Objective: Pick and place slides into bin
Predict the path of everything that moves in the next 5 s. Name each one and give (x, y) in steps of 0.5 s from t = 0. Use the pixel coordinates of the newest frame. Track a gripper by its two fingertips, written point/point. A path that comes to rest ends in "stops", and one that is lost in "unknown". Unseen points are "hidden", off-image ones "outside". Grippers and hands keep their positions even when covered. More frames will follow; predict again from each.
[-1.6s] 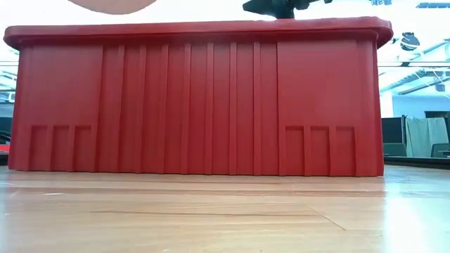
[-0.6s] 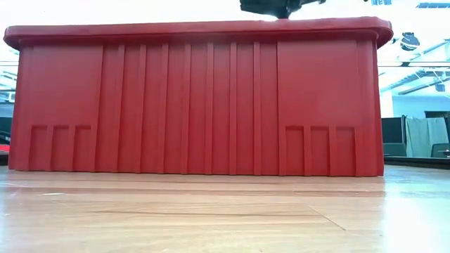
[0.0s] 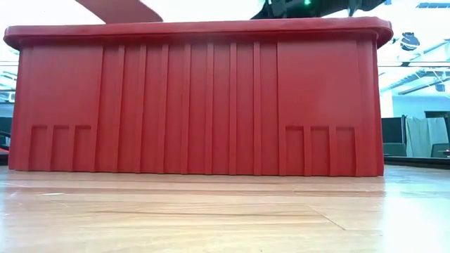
red plastic bin: (198, 98) (198, 98) (198, 98) (198, 98) (193, 97) (189, 97) stops
left gripper: outside outside (123, 50)/(133, 43) (116, 72)/(128, 67) (107, 83)/(121, 78) (103, 84)/(118, 79) (102, 84)/(118, 79) (102, 84)/(120, 79) (104, 84)/(124, 79) (106, 82)/(127, 77) (107, 80)/(130, 74)
right gripper: (238, 34)/(239, 25) (236, 43)/(238, 33) (243, 55)/(245, 45) (263, 72)/(266, 63) (269, 79)/(274, 70) stops

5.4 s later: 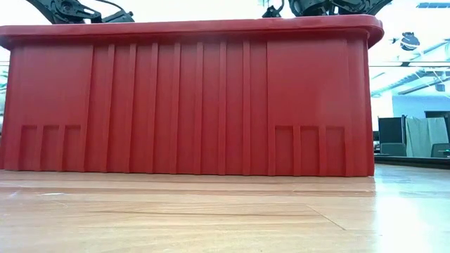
left gripper: (107, 79)/(130, 73) (107, 74)/(130, 68) (107, 64)/(129, 58) (113, 51)/(128, 44) (130, 30)/(136, 25) outside outside outside outside (98, 1)/(103, 0) (109, 4)/(109, 0)
right gripper: (269, 79)/(274, 70) (269, 79)/(274, 70) (269, 79)/(274, 70) (265, 69)/(270, 61) (246, 21)/(246, 12) outside outside outside outside (340, 8)/(345, 6) (355, 30)/(362, 22)

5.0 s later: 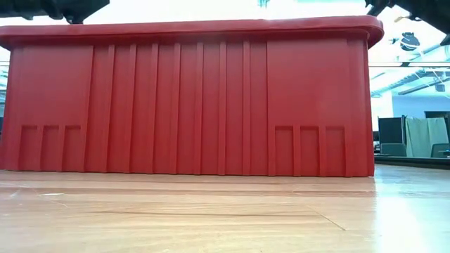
left gripper: (109, 4)/(109, 0) (106, 18)/(98, 8) (103, 20)/(91, 11) (103, 21)/(91, 13) stops
right gripper: (355, 30)/(362, 22) (359, 48)/(366, 39) (355, 53)/(362, 45) (343, 64)/(348, 54) (334, 72)/(336, 61) (334, 73)/(336, 62) (334, 74)/(336, 63) (334, 74)/(336, 63) (334, 74)/(336, 63) (334, 74)/(336, 63) (335, 70)/(337, 58)

